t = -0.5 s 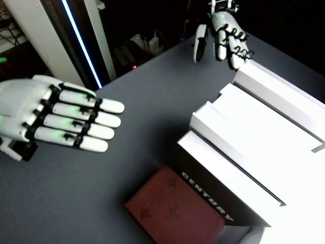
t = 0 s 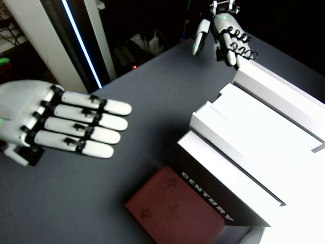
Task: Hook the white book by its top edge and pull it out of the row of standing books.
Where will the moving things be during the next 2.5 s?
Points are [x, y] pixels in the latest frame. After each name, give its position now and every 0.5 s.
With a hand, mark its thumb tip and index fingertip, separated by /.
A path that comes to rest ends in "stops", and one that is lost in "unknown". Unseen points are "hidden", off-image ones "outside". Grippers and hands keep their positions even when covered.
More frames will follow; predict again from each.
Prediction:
white book: [241, 157] [241, 157] [240, 157] [235, 153] [210, 135] [193, 130]
left robot hand: [94, 104]/[130, 109] [148, 107]/[198, 110] [161, 104]/[212, 105] [163, 101]/[209, 106] [131, 76]/[172, 82] [110, 74]/[143, 89]
right robot hand: [194, 54]/[233, 64] [195, 51]/[233, 64] [197, 55]/[232, 64] [197, 55]/[234, 64] [199, 53]/[237, 63] [201, 51]/[241, 59]

